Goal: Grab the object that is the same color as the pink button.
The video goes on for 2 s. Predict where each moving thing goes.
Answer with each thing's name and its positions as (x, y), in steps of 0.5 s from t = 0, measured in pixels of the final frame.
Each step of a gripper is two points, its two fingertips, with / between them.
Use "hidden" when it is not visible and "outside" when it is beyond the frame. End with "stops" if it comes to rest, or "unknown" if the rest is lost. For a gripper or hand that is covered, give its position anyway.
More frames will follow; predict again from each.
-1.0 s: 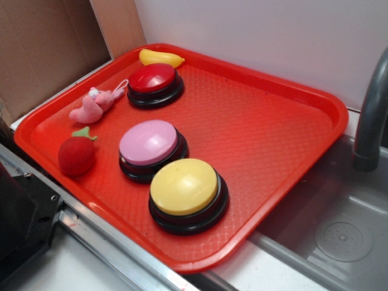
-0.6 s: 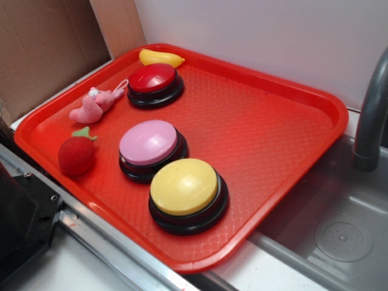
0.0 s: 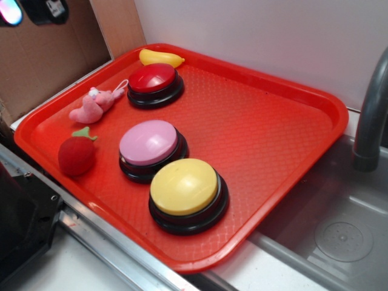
robot's right gripper: (22, 28)/(59, 25) (48, 69)/(83, 66) (68, 101)/(102, 100) (82, 114)/(116, 114) (87, 113)/(111, 111)

